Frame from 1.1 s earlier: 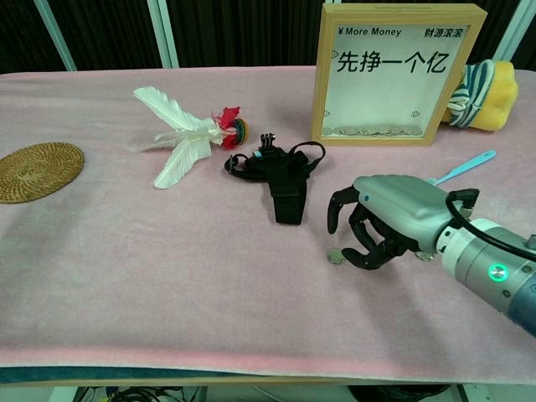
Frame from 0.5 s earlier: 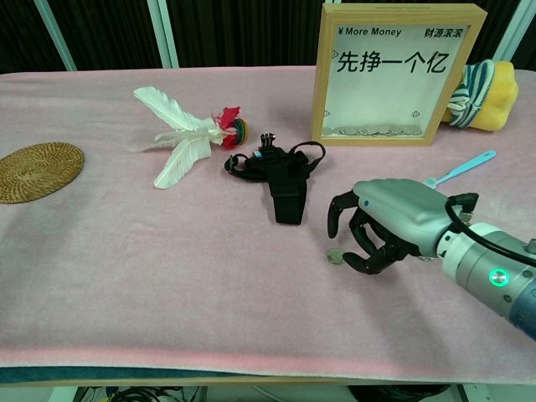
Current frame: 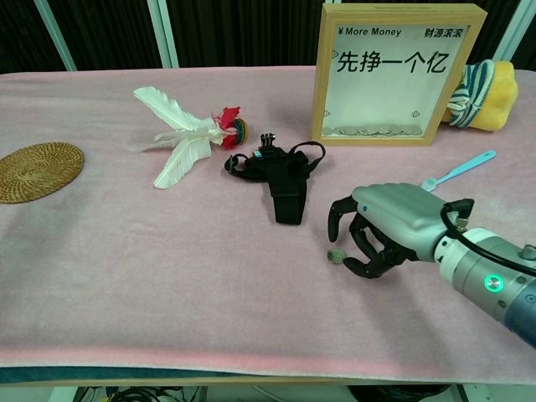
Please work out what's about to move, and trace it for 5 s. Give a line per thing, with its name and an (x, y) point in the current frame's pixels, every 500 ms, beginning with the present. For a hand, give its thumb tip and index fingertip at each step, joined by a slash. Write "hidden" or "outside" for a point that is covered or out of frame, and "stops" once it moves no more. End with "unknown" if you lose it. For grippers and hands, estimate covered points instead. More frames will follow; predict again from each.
silver coin: (337, 256) (337, 256) (337, 256) (337, 256) (337, 255) (338, 255) (338, 255) (338, 252) (338, 250) (337, 228) (369, 129)
five-fingered robot hand: (345, 261)/(332, 240) (343, 265)/(332, 245) (344, 268)/(332, 248) (343, 268)/(331, 250) (339, 268)/(330, 254) (335, 264)/(331, 256) (333, 259)/(330, 252) (335, 255)/(332, 249) (332, 254)/(332, 249) (332, 231)/(332, 226) (367, 129)/(365, 124)

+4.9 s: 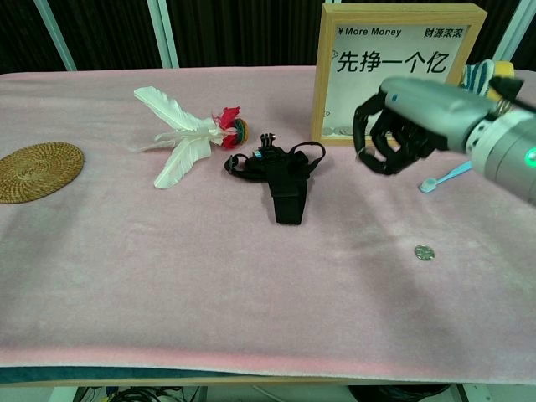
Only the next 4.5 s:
silver coin: (364, 154) (388, 28) hidden hidden hidden (412, 1) (416, 4) (406, 30) (359, 123) (356, 122)
five-fingered robot hand: (362, 156)/(360, 150) (387, 22)/(384, 18) outside outside outside outside (413, 4)/(412, 0) (416, 3)/(412, 1) outside outside

